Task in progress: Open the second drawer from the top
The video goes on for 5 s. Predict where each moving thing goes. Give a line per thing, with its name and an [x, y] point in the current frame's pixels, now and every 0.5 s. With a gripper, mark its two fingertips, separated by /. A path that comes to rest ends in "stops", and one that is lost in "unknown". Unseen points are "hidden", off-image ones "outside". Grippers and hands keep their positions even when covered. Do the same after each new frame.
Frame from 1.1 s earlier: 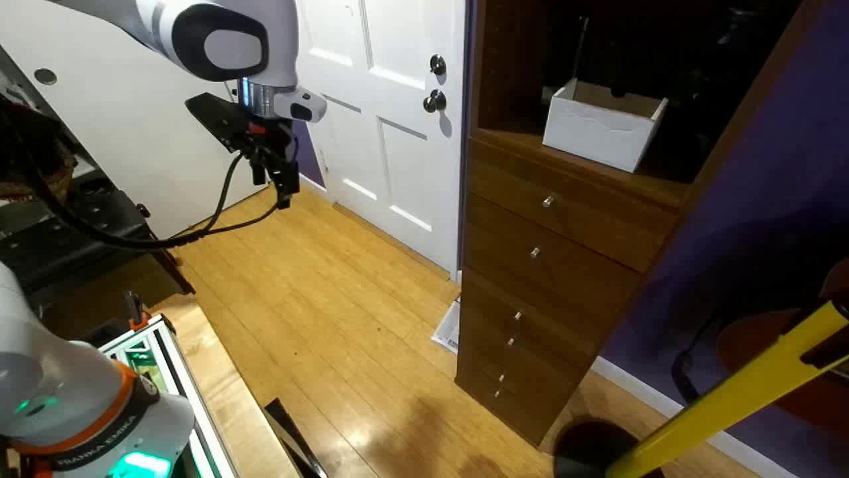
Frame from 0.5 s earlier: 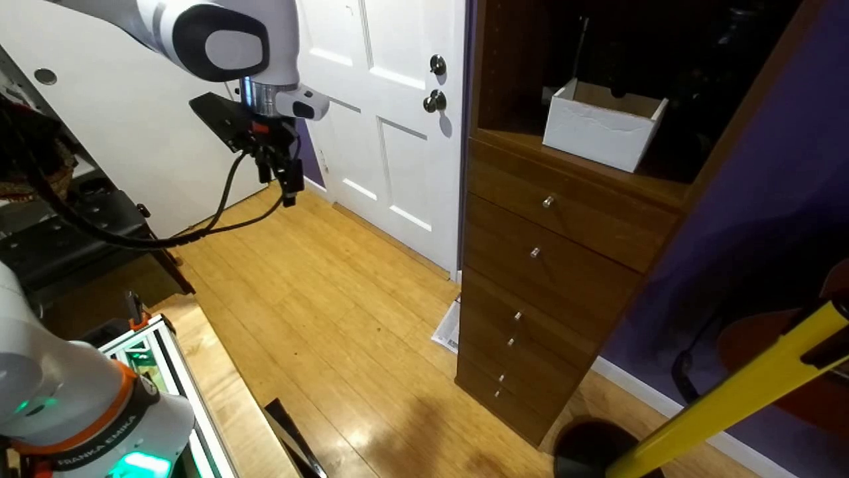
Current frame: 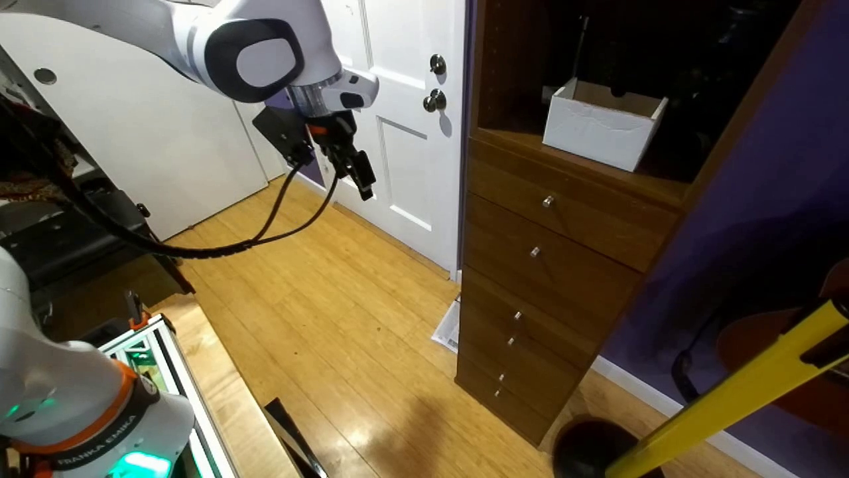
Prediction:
brown wooden drawer: [541, 271] [541, 271] [541, 271] [541, 271] [541, 271] [541, 271] [541, 271] [541, 271] [541, 271] [539, 274] [531, 287]
gripper: [368, 198]/[345, 179] [422, 230]/[395, 209] [474, 256]/[440, 235] [494, 260]/[459, 239] [506, 258]/[469, 238] [537, 266]/[496, 246] [546, 262]/[508, 244] [541, 263]/[523, 254] [536, 259]/[530, 256] [532, 265]/[526, 262] [512, 289]/[506, 286]

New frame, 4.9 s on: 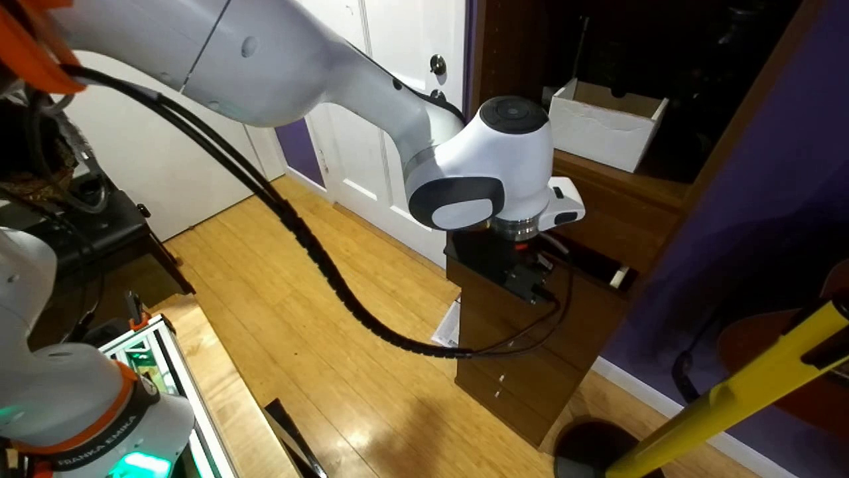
brown wooden drawer: [535, 281] [522, 301] [515, 311] [514, 312] [513, 313] stops
gripper: [519, 280]/[513, 277] [492, 314]/[485, 310] [476, 336]/[469, 332] [463, 397]/[442, 379] [451, 431]/[410, 387] [472, 361]/[425, 318] [495, 274]/[446, 242] [497, 267]/[451, 242] [497, 285]/[452, 261] [490, 305]/[446, 281] [482, 308]/[439, 281]

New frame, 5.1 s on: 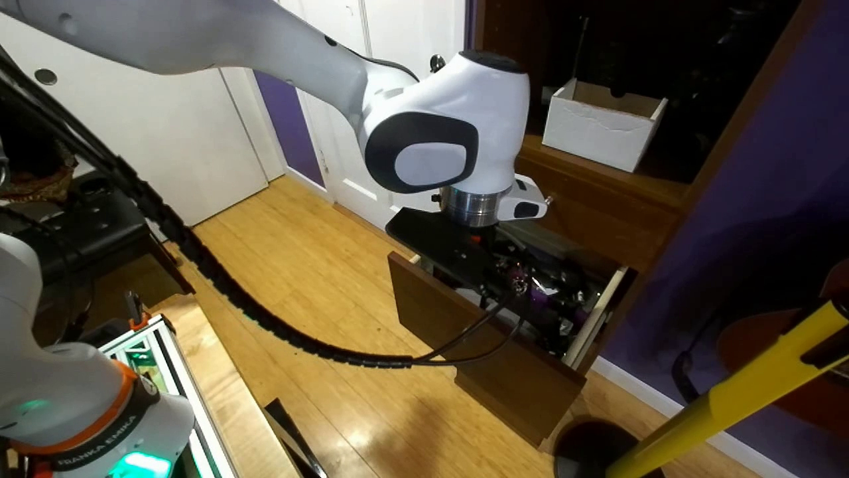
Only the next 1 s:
gripper: [482, 308]/[439, 281] [483, 305]/[440, 277] [476, 288]/[433, 254]

